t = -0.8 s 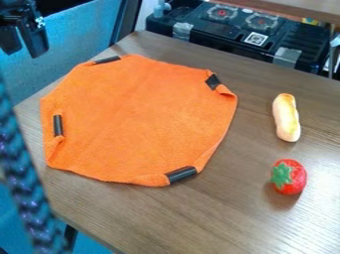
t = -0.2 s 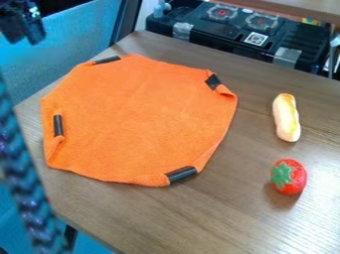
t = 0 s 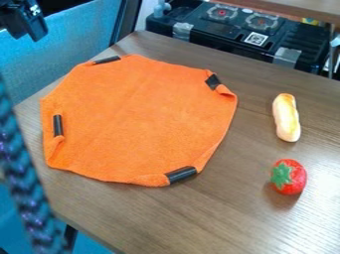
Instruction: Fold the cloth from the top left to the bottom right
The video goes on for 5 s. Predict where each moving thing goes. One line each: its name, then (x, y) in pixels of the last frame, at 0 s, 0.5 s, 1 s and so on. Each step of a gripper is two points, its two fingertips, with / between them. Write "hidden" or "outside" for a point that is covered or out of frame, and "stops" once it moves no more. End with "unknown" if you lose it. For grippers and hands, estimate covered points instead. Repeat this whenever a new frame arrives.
orange cloth with black tape: (136, 119) (136, 119) (136, 119) (136, 119) (136, 119) (134, 116) (132, 112) (131, 109) (133, 113) (133, 117) (131, 126)
black robot gripper: (19, 37)/(39, 39) (46, 40)/(64, 47) (69, 41)/(87, 51) (85, 45)/(104, 56) (95, 51)/(112, 64) (99, 57)/(110, 65) (102, 57)/(108, 61) (101, 50)/(107, 53) (101, 66)/(108, 69) (98, 84)/(106, 85) (98, 101)/(107, 101)

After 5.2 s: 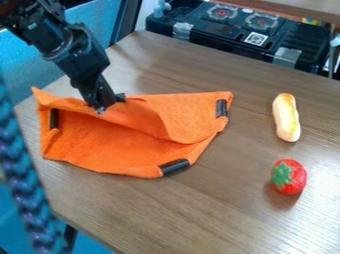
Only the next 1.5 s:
orange cloth with black tape: (130, 130) (129, 133) (126, 138) (123, 143)
black robot gripper: (99, 109)/(107, 108) (101, 123)/(110, 123) (97, 132)/(108, 133) (93, 140)/(105, 144)

